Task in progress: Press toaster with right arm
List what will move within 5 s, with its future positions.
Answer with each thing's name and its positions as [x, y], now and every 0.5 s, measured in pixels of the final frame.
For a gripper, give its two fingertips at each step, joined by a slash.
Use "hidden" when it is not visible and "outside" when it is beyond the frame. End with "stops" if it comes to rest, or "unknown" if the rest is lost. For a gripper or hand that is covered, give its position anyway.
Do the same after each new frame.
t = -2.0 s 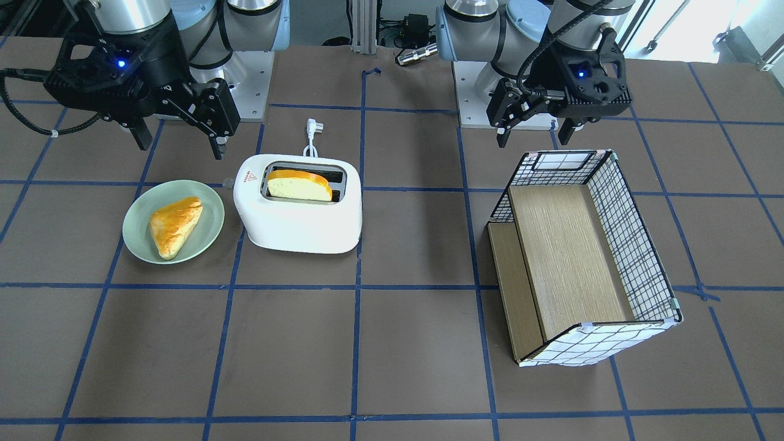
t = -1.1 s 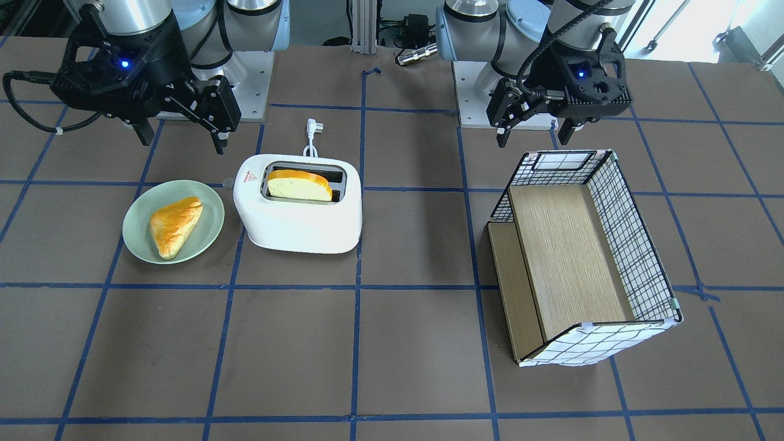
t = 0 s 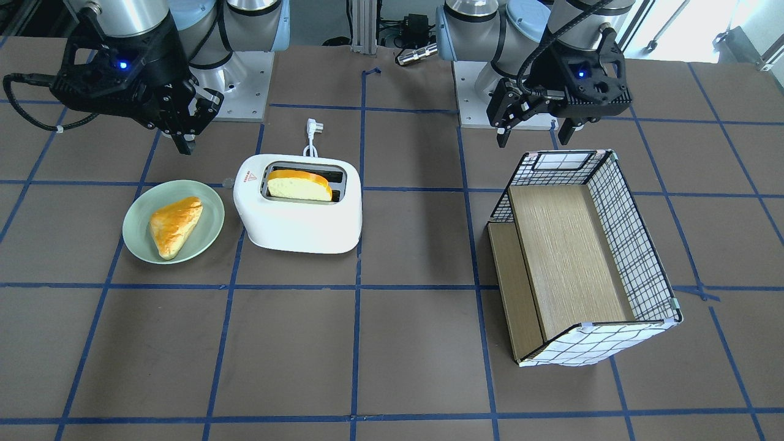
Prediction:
robot's right gripper: [192, 151]/[184, 150] [185, 149]/[185, 149] [161, 143]/[161, 143] [181, 157]/[180, 157] [195, 166]/[195, 166] [214, 168]/[213, 168] [217, 174]/[217, 174] [223, 180]/[223, 180] [227, 184]/[227, 184] stops

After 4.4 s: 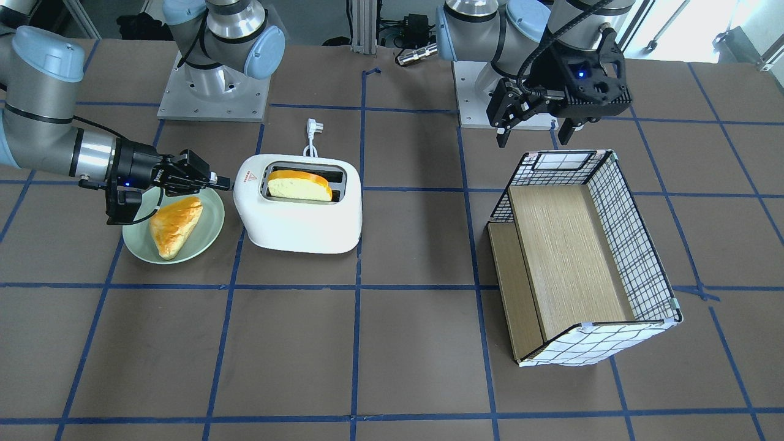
robot's right gripper: [229, 185]/[229, 185] [230, 184]/[230, 184] [231, 189]/[231, 189] [231, 190]/[231, 190] [232, 189]/[232, 189] [231, 190]/[231, 190] [230, 191]/[230, 191] [230, 195]/[230, 195] [227, 195]/[226, 195] [188, 189]/[188, 189] [126, 156]/[126, 156]

